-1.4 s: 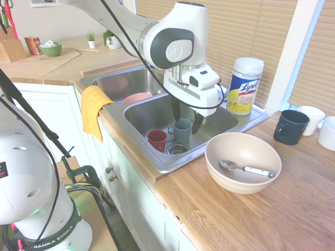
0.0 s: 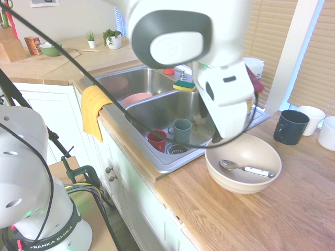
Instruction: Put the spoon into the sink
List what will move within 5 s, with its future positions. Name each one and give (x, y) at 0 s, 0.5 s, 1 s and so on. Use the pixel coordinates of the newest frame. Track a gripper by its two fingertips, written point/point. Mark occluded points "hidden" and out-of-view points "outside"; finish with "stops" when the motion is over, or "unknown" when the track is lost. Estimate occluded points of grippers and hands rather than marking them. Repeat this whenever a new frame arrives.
metal spoon with white handle: (247, 169) (247, 169) (247, 169) (247, 169) (248, 171) (248, 169) (250, 165) (249, 153) (241, 131) (217, 113) (200, 110)
gripper: (220, 143)/(211, 119) (239, 148)/(236, 126) (243, 166)/(245, 145) (256, 186)/(260, 164) (256, 186)/(261, 165) (256, 177)/(260, 163) (257, 169)/(258, 164) (259, 158)/(260, 157) (251, 129)/(251, 128) (216, 97)/(216, 97) (207, 110)/(207, 109)

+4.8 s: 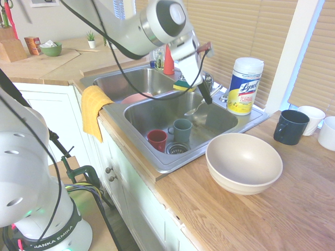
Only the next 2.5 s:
metal spoon with white handle: (203, 101) (197, 123) (195, 142) hidden hidden hidden
gripper: (211, 103)/(211, 102) (202, 127)/(201, 127) (203, 139)/(203, 139) (201, 146)/(201, 146) (200, 150)/(199, 150) (201, 150)/(201, 150)

